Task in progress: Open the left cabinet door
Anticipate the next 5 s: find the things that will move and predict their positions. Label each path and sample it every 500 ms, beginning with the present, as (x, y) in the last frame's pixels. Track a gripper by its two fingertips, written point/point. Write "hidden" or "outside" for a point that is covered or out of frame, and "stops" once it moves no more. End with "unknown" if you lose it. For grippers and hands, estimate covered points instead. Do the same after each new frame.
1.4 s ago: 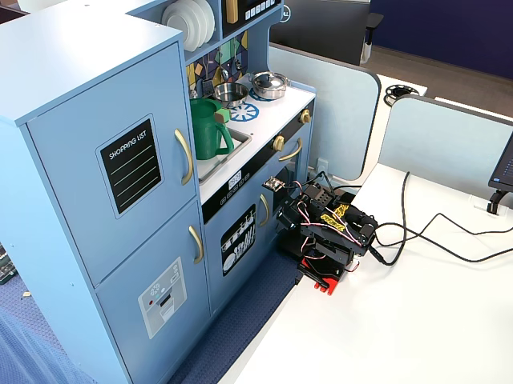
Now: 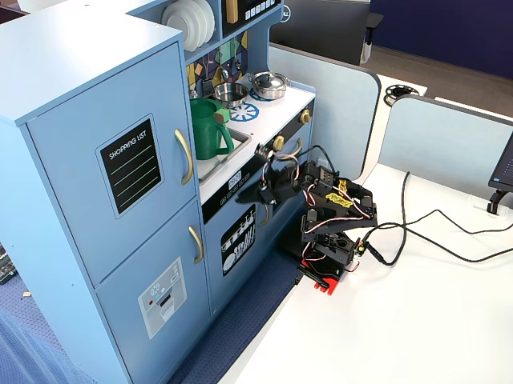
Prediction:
blue cabinet door with shopping list: (122, 158) (122, 158) (122, 158) (122, 158) (131, 162) (140, 167) (139, 166) (144, 170) (151, 184) stops
black robot gripper: (238, 196)/(235, 202) (209, 168)/(208, 176) (198, 158)/(197, 171) (187, 159)/(186, 174) (189, 179)/(192, 196) (206, 183)/(210, 200) (219, 160)/(219, 175) (205, 167)/(206, 184) (215, 194)/(220, 212) (237, 210)/(241, 223) (259, 222)/(262, 229)

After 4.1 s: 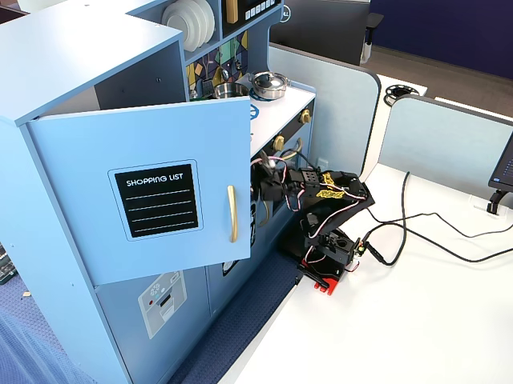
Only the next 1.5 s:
black robot gripper: (219, 200)/(224, 218) (241, 212)/(245, 224) (264, 225)/(266, 230) (274, 229)/(275, 232)

